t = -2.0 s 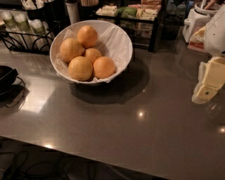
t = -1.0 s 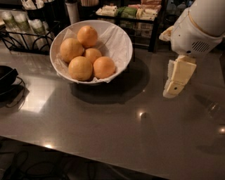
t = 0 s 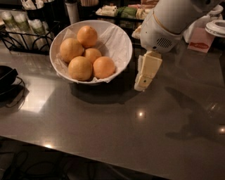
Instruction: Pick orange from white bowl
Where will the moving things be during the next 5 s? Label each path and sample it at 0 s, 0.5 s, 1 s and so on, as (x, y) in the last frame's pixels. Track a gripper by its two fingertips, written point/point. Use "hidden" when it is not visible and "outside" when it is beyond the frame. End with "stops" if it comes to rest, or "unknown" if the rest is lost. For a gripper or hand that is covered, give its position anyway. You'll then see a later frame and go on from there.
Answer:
robot gripper: (139, 89)/(133, 36) (134, 85)/(130, 34) (129, 81)/(127, 33) (122, 75)/(125, 30) (115, 70)/(122, 26) (104, 68)/(113, 28) (97, 70)/(107, 32) (98, 71)/(107, 34) (103, 72)/(113, 35) (102, 70)/(110, 40) (102, 65)/(104, 49)

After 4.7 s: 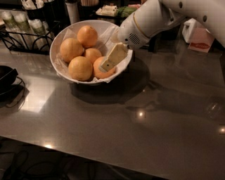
robot gripper: (102, 70)/(109, 41) (101, 64)/(103, 50) (100, 66)/(103, 49) (100, 69)/(103, 48) (99, 71)/(103, 47) (99, 73)/(104, 49) (99, 76)/(104, 51) (99, 77)/(103, 55) (98, 77)/(102, 56) stops

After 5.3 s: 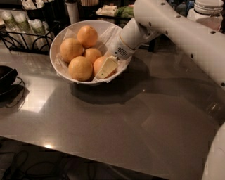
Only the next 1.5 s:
orange: (104, 67) (105, 64) (107, 59) (108, 54)
yellowish orange: (81, 69) (81, 69) (84, 69) (87, 70)
robot gripper: (98, 78)/(102, 57) (100, 76)/(103, 54) (102, 70)/(105, 49) (103, 65)/(107, 44)

